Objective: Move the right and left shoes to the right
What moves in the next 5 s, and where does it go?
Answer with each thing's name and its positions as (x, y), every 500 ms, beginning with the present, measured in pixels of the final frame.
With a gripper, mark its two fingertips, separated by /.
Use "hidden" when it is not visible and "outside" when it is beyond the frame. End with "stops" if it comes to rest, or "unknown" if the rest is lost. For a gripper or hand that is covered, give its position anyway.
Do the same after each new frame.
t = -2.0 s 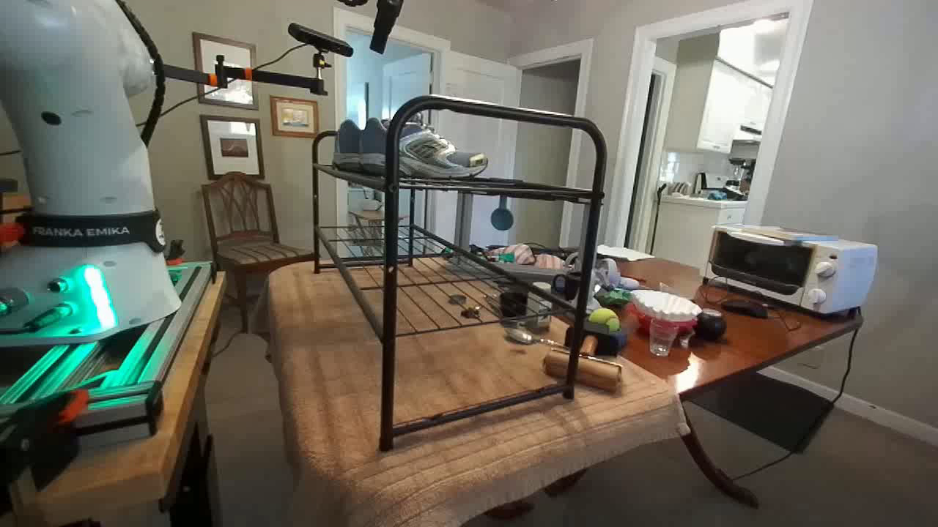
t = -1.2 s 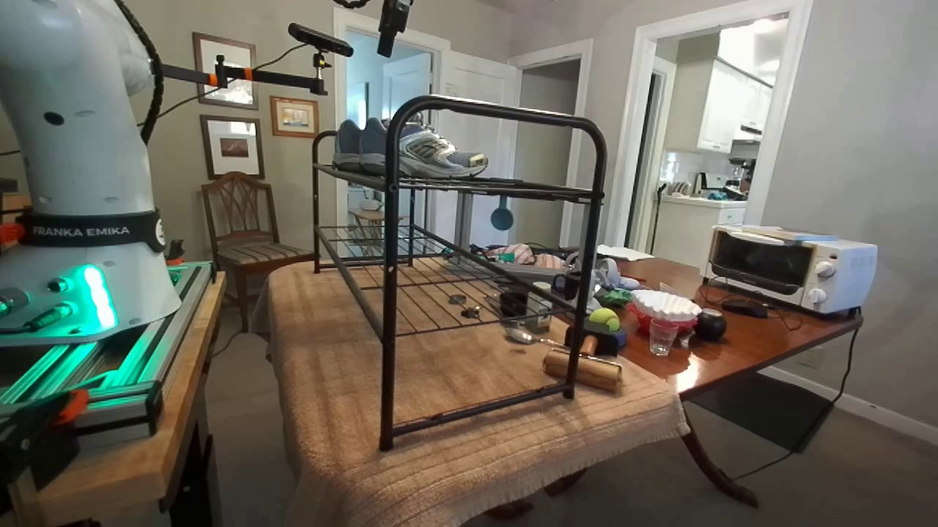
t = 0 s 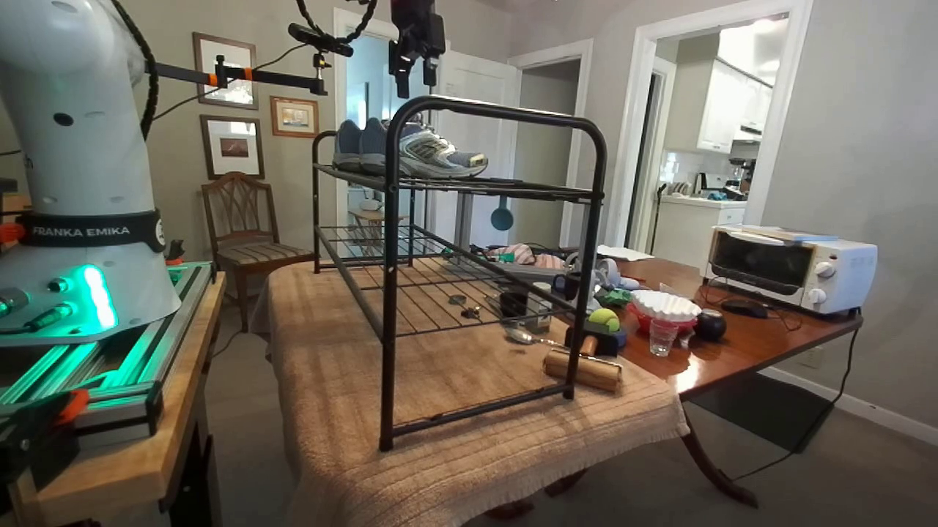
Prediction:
blue and silver sneaker: (419, 152) (419, 152) (419, 152) (419, 152) (419, 151) (417, 141) (415, 131) (419, 114) (423, 108) (434, 113) (439, 125)
gripper: (430, 86)/(405, 98) (429, 99)/(402, 108) (436, 112)/(408, 118) (432, 122)/(404, 127) (431, 130)/(408, 133) (424, 134)/(413, 136) (418, 119)/(409, 121) (420, 90)/(409, 94) (425, 79)/(413, 84) (440, 89)/(426, 94) (444, 101)/(429, 105)

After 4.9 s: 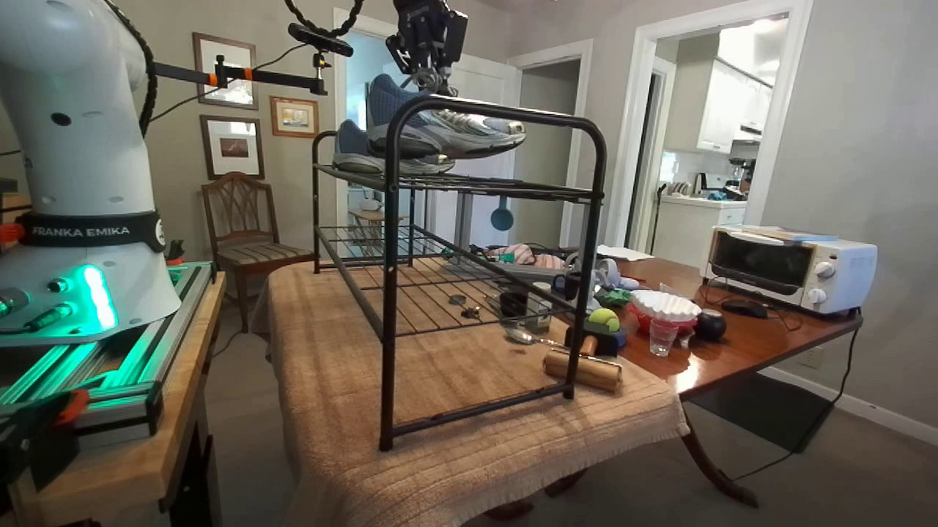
blue and silver sneaker: (438, 122) (440, 135) (439, 140) (439, 144) stops
gripper: (443, 98)/(428, 102) (446, 110)/(431, 113) (461, 101)/(421, 111) (459, 90)/(419, 103) (442, 97)/(412, 108) (435, 109)/(408, 115) (424, 123)/(401, 126) (415, 138)/(396, 139) (401, 141)/(393, 142) (403, 132)/(396, 134) (411, 101)/(404, 105)

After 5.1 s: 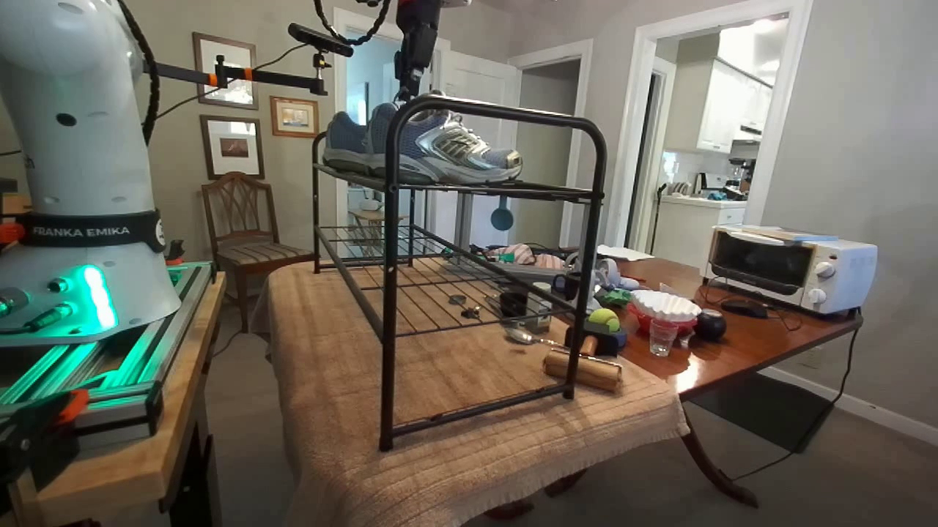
blue and silver sneaker: (385, 148) (385, 148) (385, 148) (385, 148) (386, 147) (390, 143) (397, 132) (403, 128) (400, 135) (405, 146) (405, 146)
gripper: (413, 95)/(406, 100) (410, 90)/(398, 98) (403, 100)/(384, 110) (407, 124)/(384, 130) (400, 136)/(383, 139) (403, 135)/(394, 137) (413, 120)/(404, 124) (418, 117)/(408, 120) (416, 121)/(403, 124) (425, 102)/(397, 111) (418, 77)/(394, 91)

